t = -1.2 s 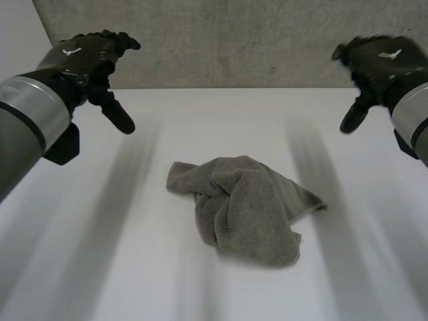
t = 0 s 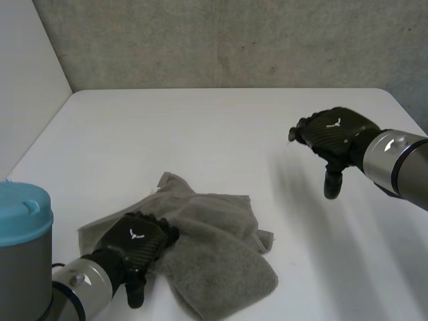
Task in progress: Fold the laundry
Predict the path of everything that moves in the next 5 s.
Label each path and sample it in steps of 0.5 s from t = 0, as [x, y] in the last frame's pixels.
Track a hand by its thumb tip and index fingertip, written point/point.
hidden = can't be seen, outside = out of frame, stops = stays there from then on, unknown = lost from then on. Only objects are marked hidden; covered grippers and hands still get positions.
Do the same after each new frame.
gray towel: [190, 243] [193, 244] [190, 245] [188, 238] [169, 213] [170, 132] [177, 37] [194, 95] [212, 154] [220, 190] [212, 184]
left hand: [136, 304]/[176, 237] [195, 224]/[232, 165] [229, 233]/[260, 192] [227, 207]/[248, 176] [155, 144]/[165, 122] outside outside outside outside [110, 175]/[118, 160] [105, 170]/[112, 155]
right hand: [331, 196]/[291, 139] [331, 202]/[290, 146] [341, 193]/[302, 138] [342, 194]/[304, 140] [301, 214]/[267, 161] outside outside outside outside [322, 212]/[304, 165] [316, 192]/[307, 171]

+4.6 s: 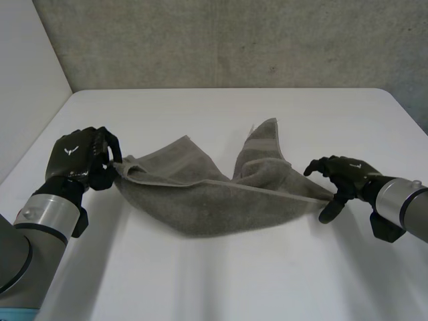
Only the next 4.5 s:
gray towel: [219, 191] [211, 182] [219, 185] [219, 115] [214, 130] [212, 178] [213, 182] [210, 181] [205, 181] [203, 182]
left hand: [111, 176]/[119, 162] [103, 169]/[110, 153] [107, 160]/[113, 146] [85, 74]/[90, 62] [86, 125]/[90, 114] [106, 193]/[108, 157] [136, 205]/[143, 156] [107, 202]/[108, 174] [87, 209]/[92, 174] [97, 223]/[112, 170]
right hand: [324, 220]/[306, 174] [314, 185]/[307, 171] [337, 157]/[321, 144] [345, 86]/[330, 68] [332, 160]/[310, 137] [330, 243]/[302, 217] [334, 250]/[305, 223] [335, 248]/[306, 221] [337, 244]/[308, 216] [338, 241]/[308, 213]

